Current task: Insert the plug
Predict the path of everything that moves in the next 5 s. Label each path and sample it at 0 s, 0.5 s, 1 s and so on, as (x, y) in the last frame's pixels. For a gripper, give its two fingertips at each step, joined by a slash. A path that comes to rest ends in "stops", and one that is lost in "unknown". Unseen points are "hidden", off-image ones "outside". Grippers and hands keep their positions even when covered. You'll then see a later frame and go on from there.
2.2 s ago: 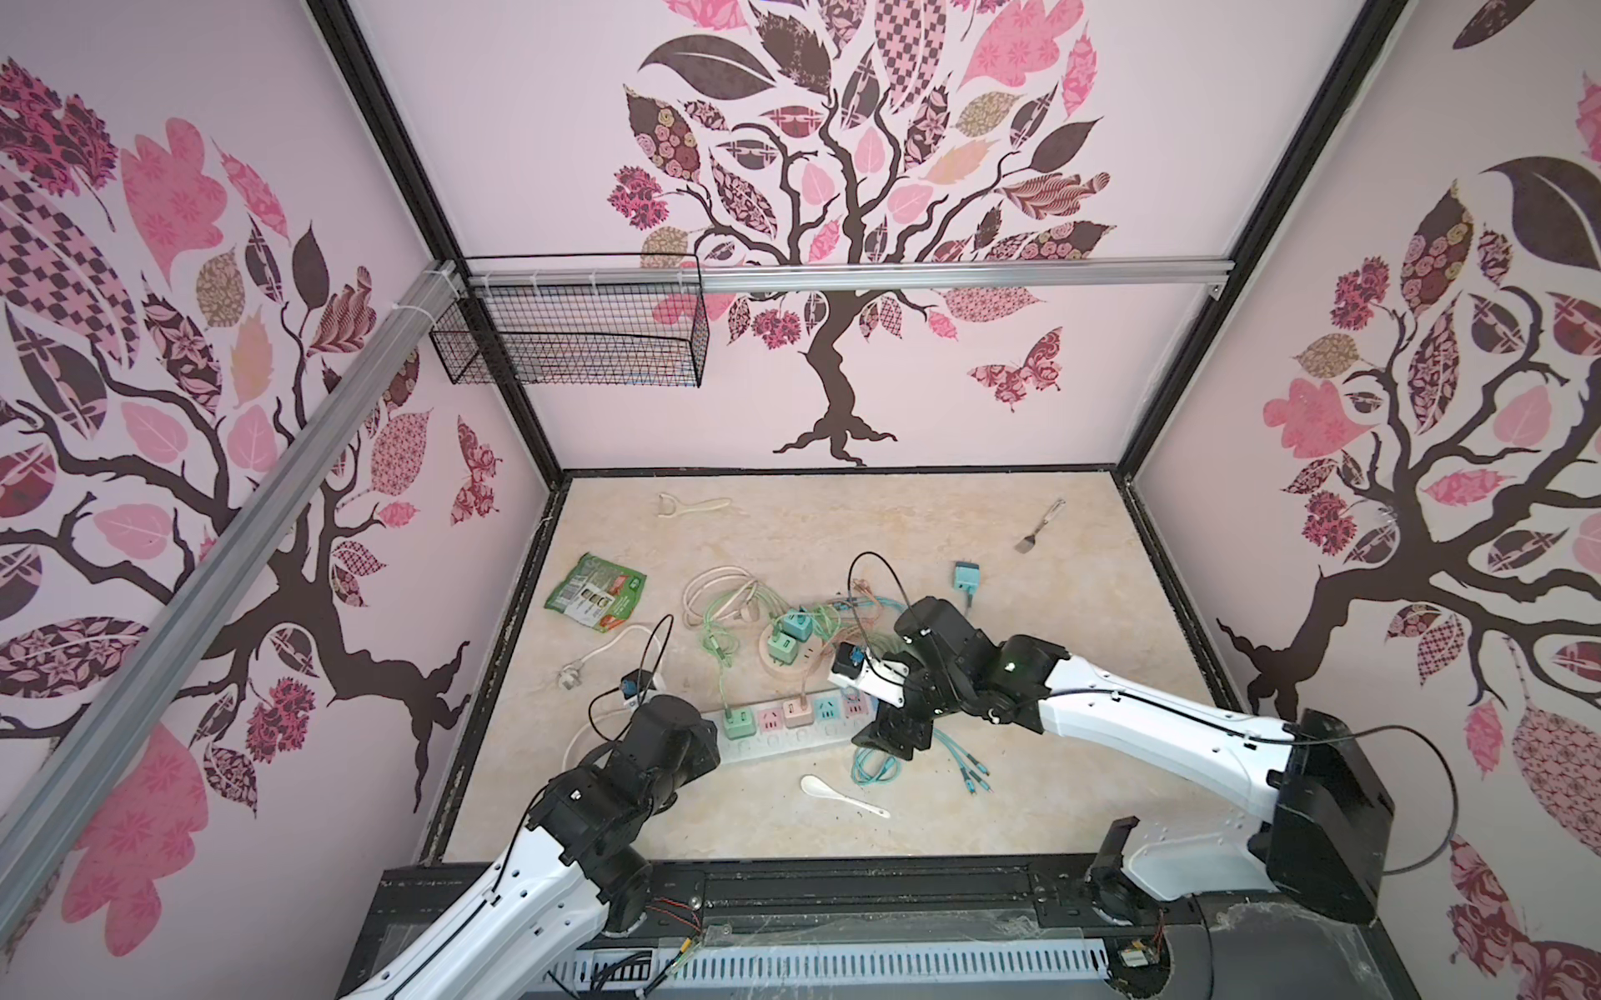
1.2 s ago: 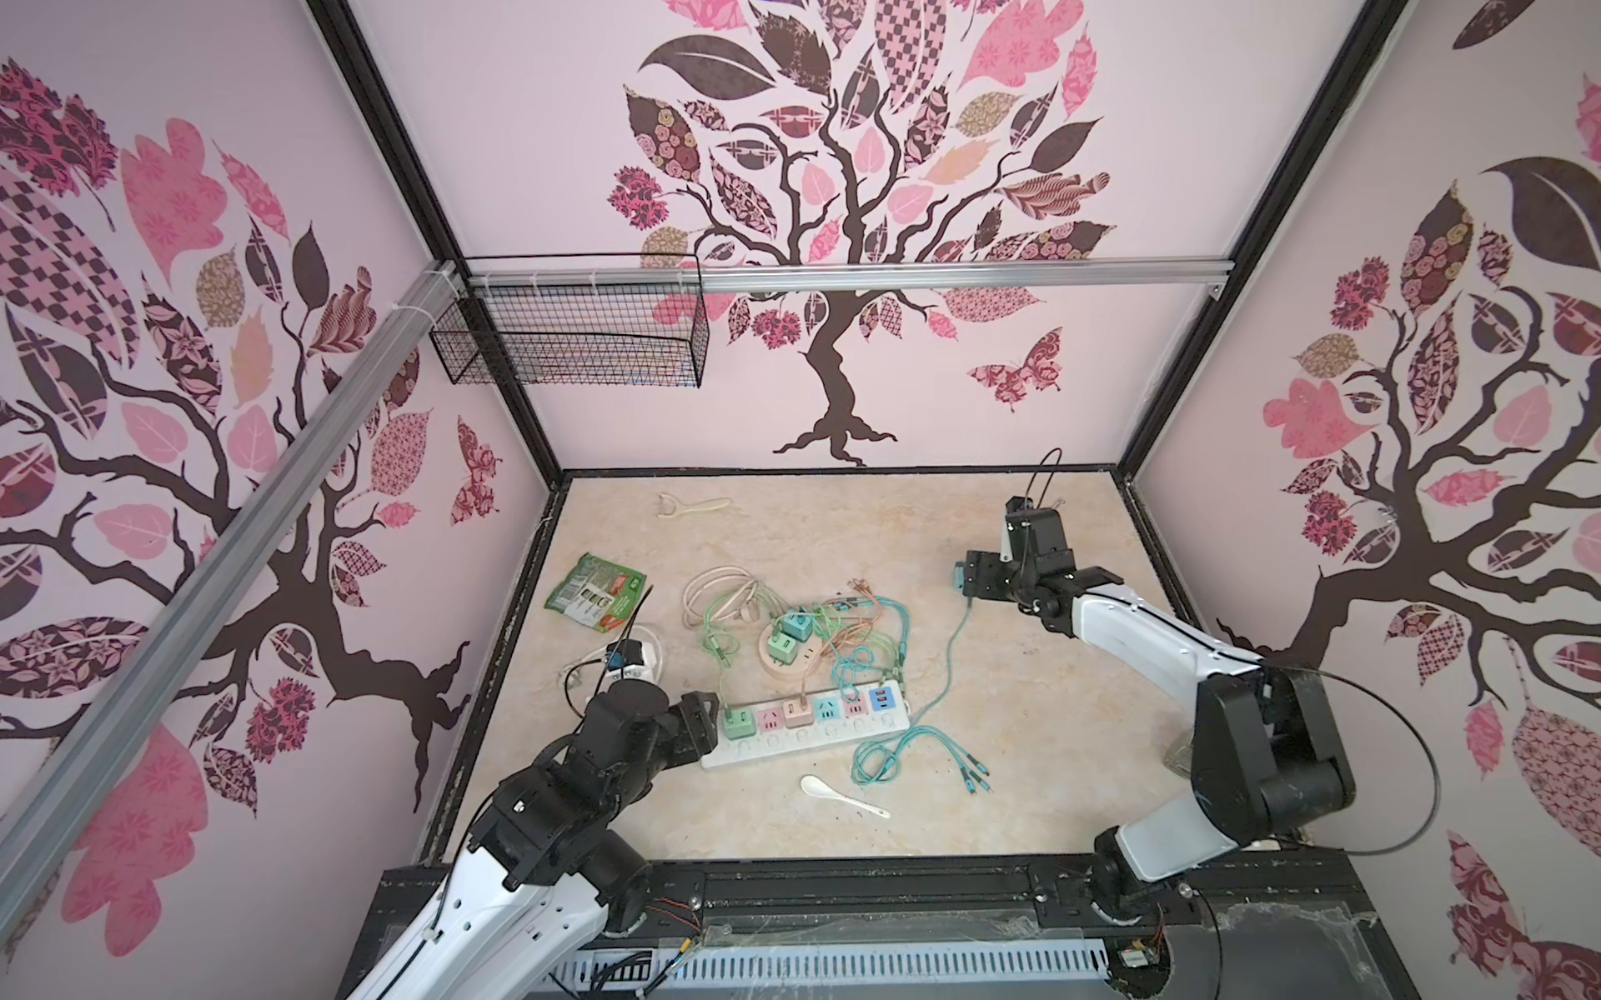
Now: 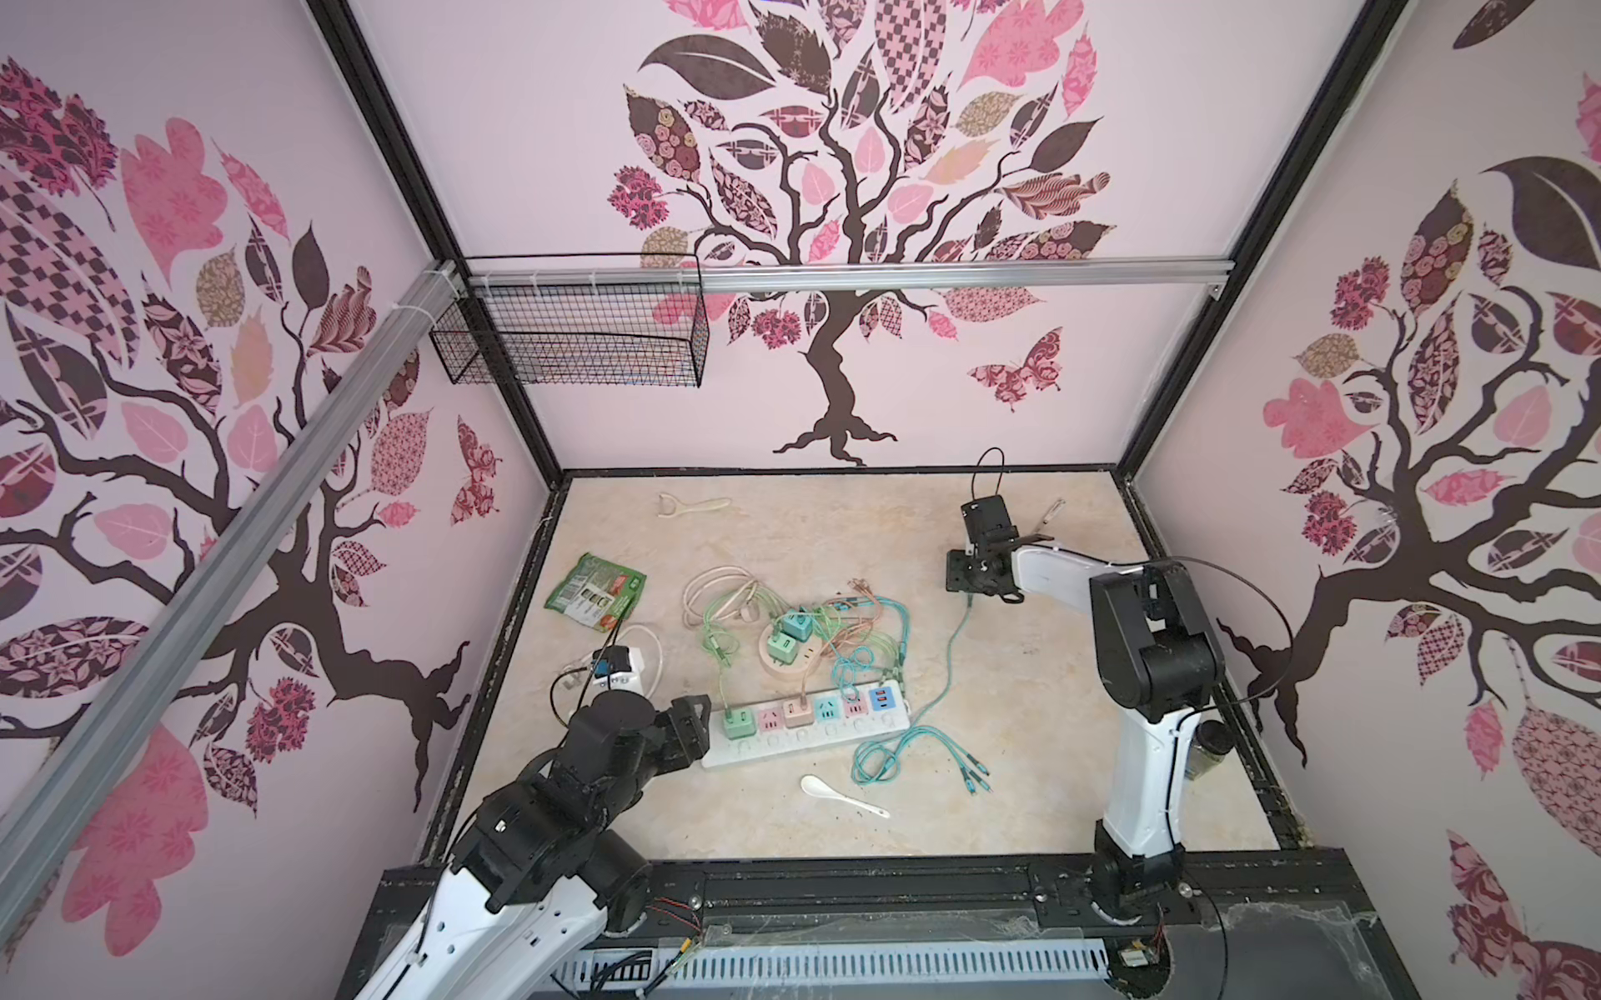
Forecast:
teal plug with cable: hidden hidden (961, 572) (914, 585) (870, 626) (840, 657) (829, 660) (824, 662) (818, 672) stops
robot's left gripper: (661, 715)/(708, 702) (661, 716)/(708, 702) (682, 712)/(729, 700) (722, 695)/(764, 684) (761, 678)/(798, 668) (789, 684)/(821, 677) (795, 689)/(824, 683) (779, 682)/(808, 676) (788, 681)/(817, 675) (799, 679)/(817, 675) (804, 677)/(817, 674)
robot's right gripper: (952, 575)/(981, 577) (951, 577)/(974, 578) (949, 573)/(972, 573) (899, 595)/(921, 586) (857, 637)/(874, 620) (822, 674)/(834, 648) (817, 677)/(828, 649) (812, 683)/(823, 655) (805, 696)/(814, 667) stops

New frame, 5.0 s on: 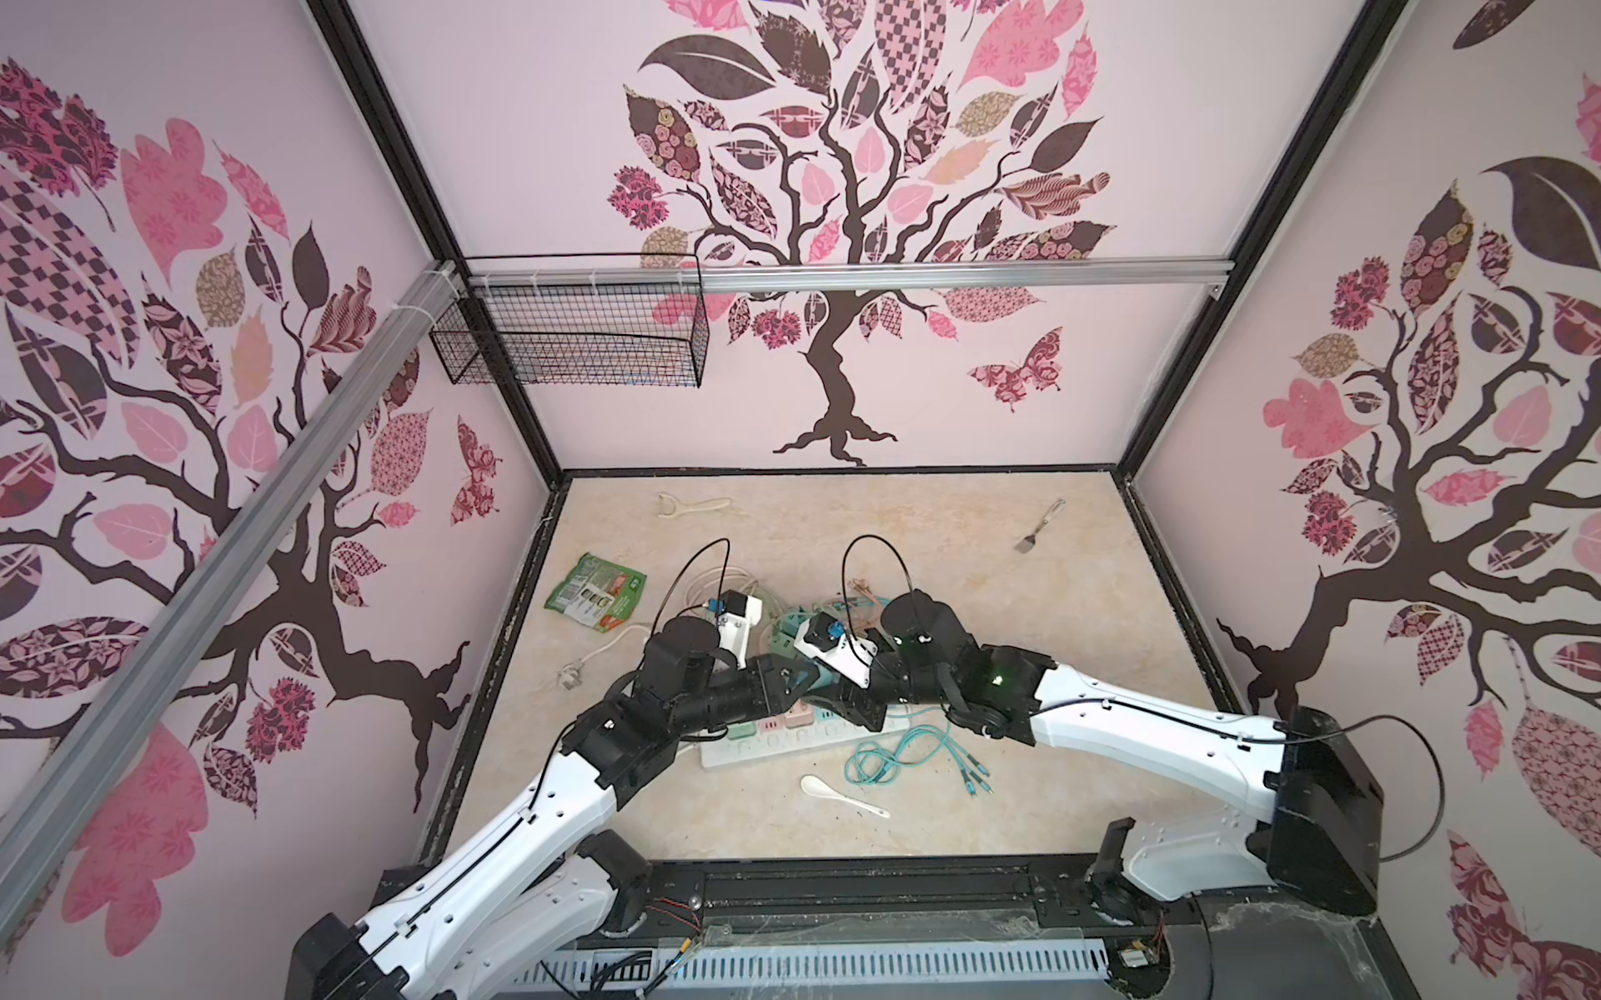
teal plug with cable: (813, 675) (806, 671) (816, 634) (817, 612) (808, 605) (810, 605) (808, 607) (804, 610) (811, 611) (847, 588) (874, 553)
robot's left gripper: (804, 677)/(816, 674) (790, 667)/(803, 664) (802, 625)/(813, 626) (807, 604)/(815, 609) (798, 597)/(805, 604) (803, 601)/(810, 609) (799, 604)/(806, 614) (794, 609)/(800, 617) (783, 621)/(802, 640) (759, 648)/(783, 668) (729, 664)/(766, 668)
robot's right gripper: (804, 694)/(813, 665) (818, 686)/(839, 643) (845, 680)/(853, 654) (842, 656)/(837, 638) (831, 638)/(823, 623) (816, 629)/(809, 618) (808, 623)/(803, 614) (803, 625)/(799, 617) (809, 626)/(810, 618) (843, 609)/(847, 602) (879, 562)/(887, 555)

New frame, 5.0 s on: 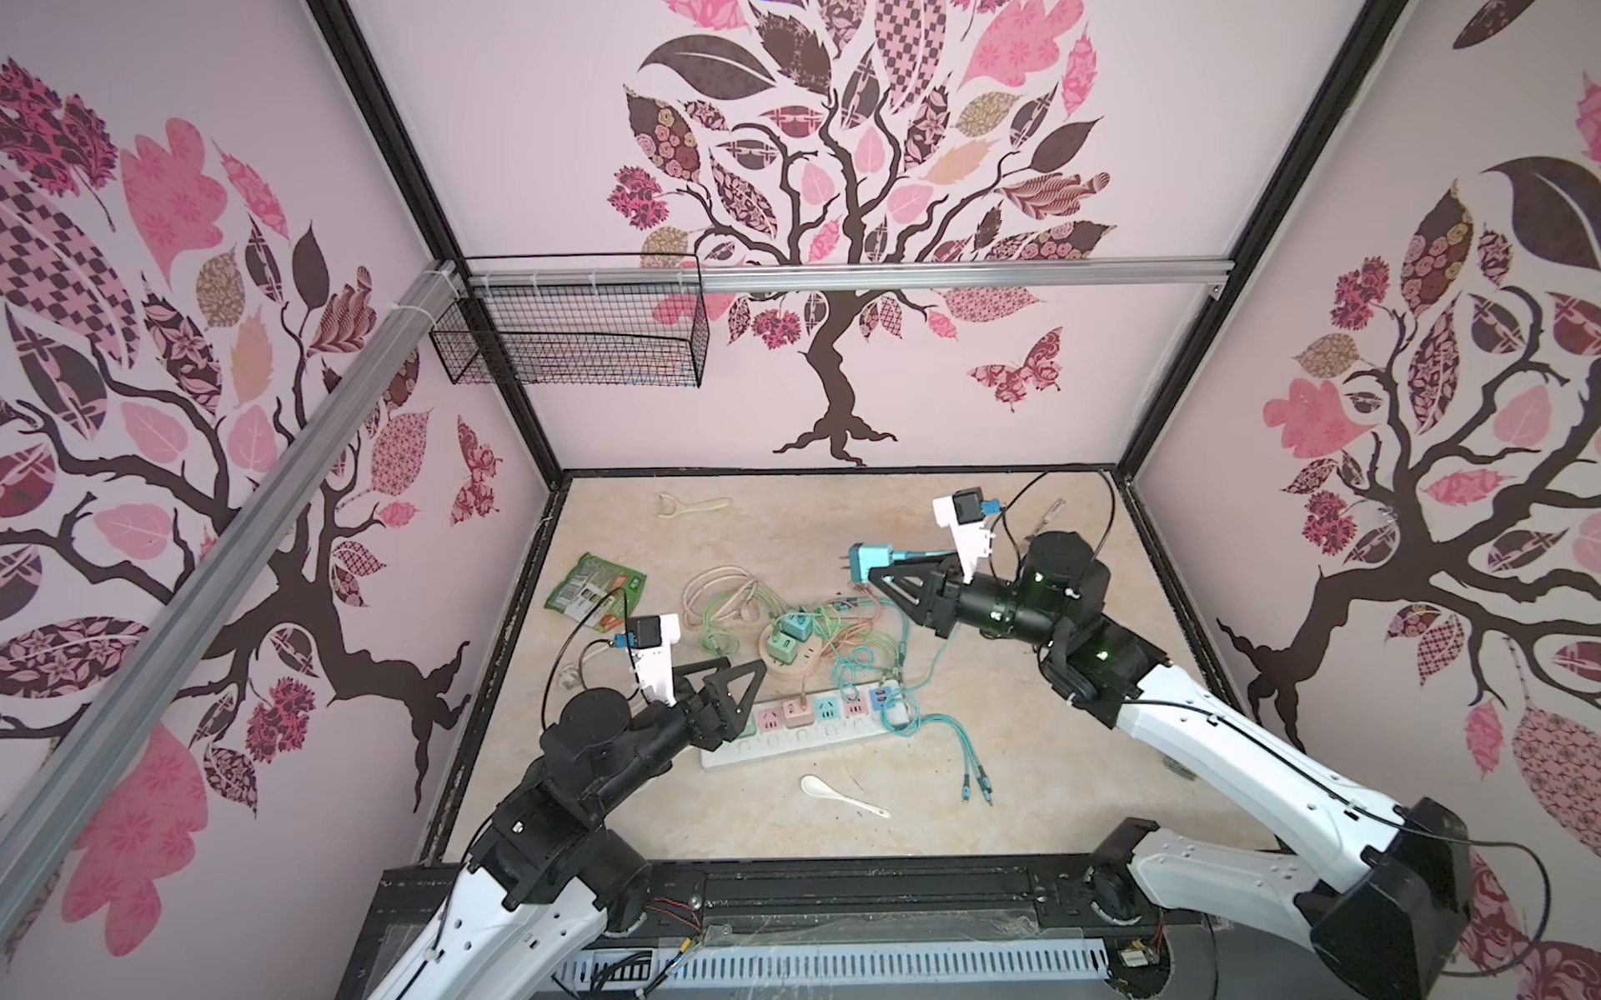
teal plug with cable: (870, 562) (918, 420) (883, 545) (879, 603) (875, 654) (871, 671) (866, 689) (864, 694) (862, 696) stops
robot's left gripper: (730, 663)/(766, 667) (716, 688)/(757, 682) (700, 709)/(742, 699) (687, 733)/(723, 716) (691, 756)/(715, 742) (692, 762)/(712, 749) (695, 759)/(713, 749) (700, 748)/(716, 738) (701, 733)/(718, 724) stops
robot's right gripper: (872, 572)/(879, 565) (914, 433)/(925, 428) (880, 554)/(890, 550) (867, 636)/(874, 628) (874, 670)/(881, 659) (863, 693)/(869, 680) (871, 705)/(877, 691) (868, 707)/(873, 692) (868, 712)/(873, 696) stops

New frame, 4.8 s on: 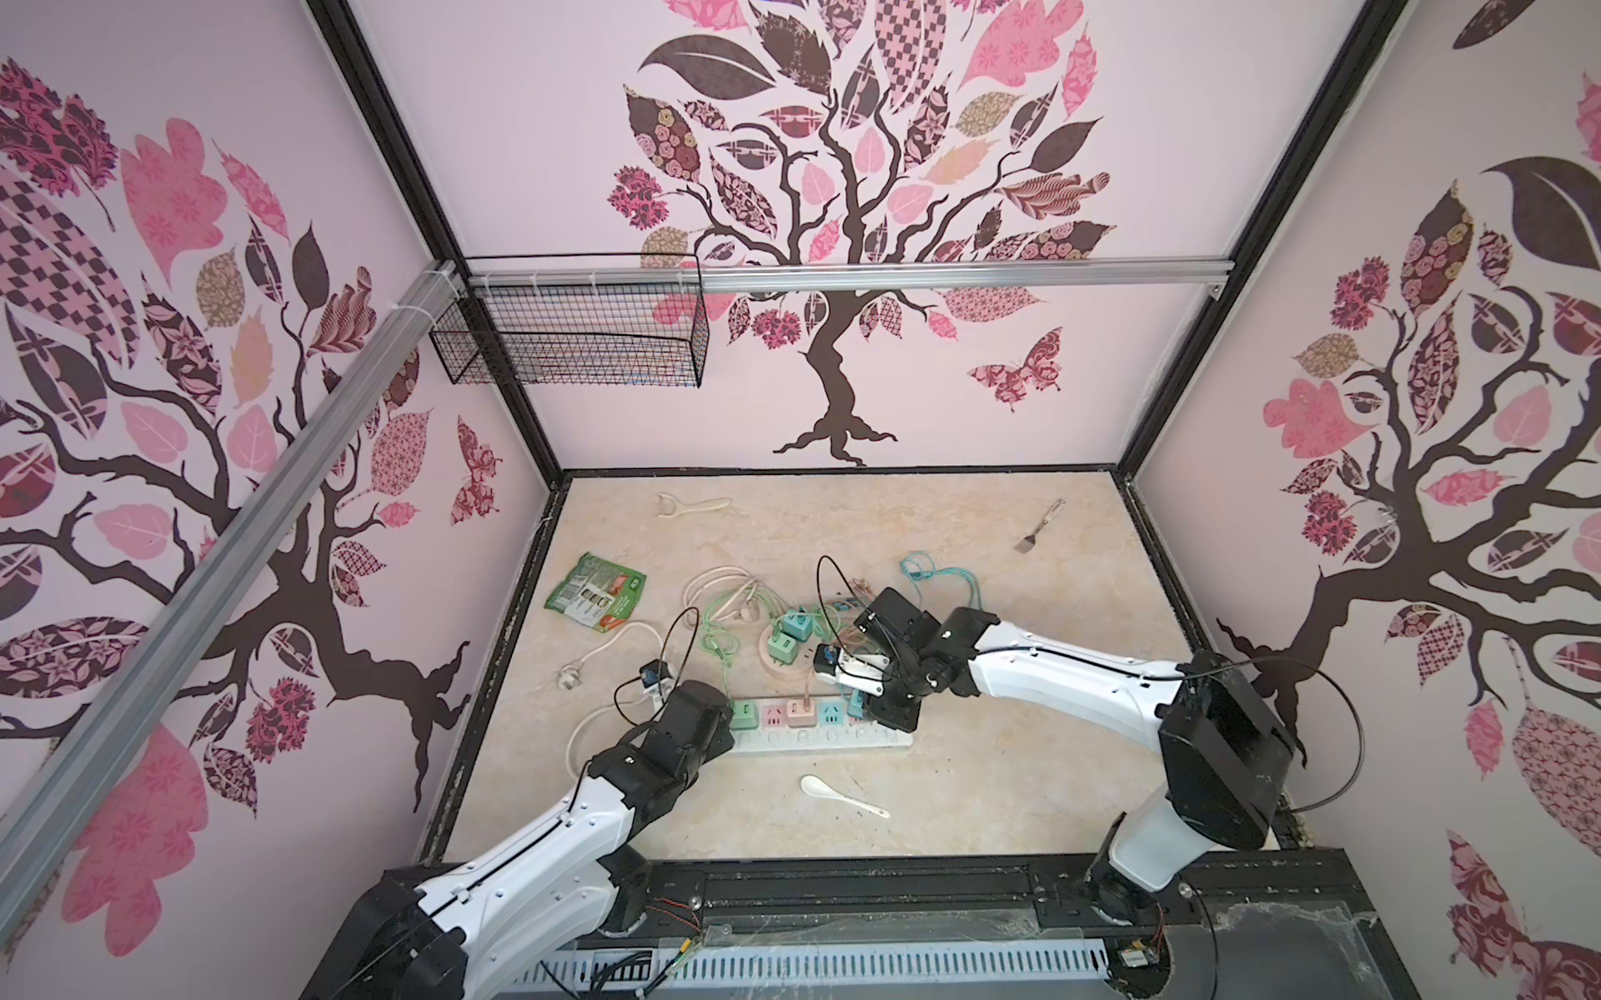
robot's left gripper: (702, 727)/(719, 718) (704, 719)/(720, 711) (705, 719)/(721, 710) (704, 721)/(720, 712) (698, 730)/(723, 718) (694, 722)/(723, 708) (690, 708)/(728, 694) (637, 667)/(689, 645) (590, 615)/(655, 599) (586, 591)/(648, 577) (612, 593)/(670, 587)
robot's right gripper: (868, 718)/(872, 700) (870, 728)/(872, 710) (869, 726)/(870, 708) (869, 728)/(870, 710) (868, 730)/(869, 709) (864, 740)/(868, 704) (873, 747)/(886, 696) (882, 723)/(911, 666) (965, 605)/(1030, 584) (1022, 616)/(1088, 620) (1023, 615)/(1085, 620)

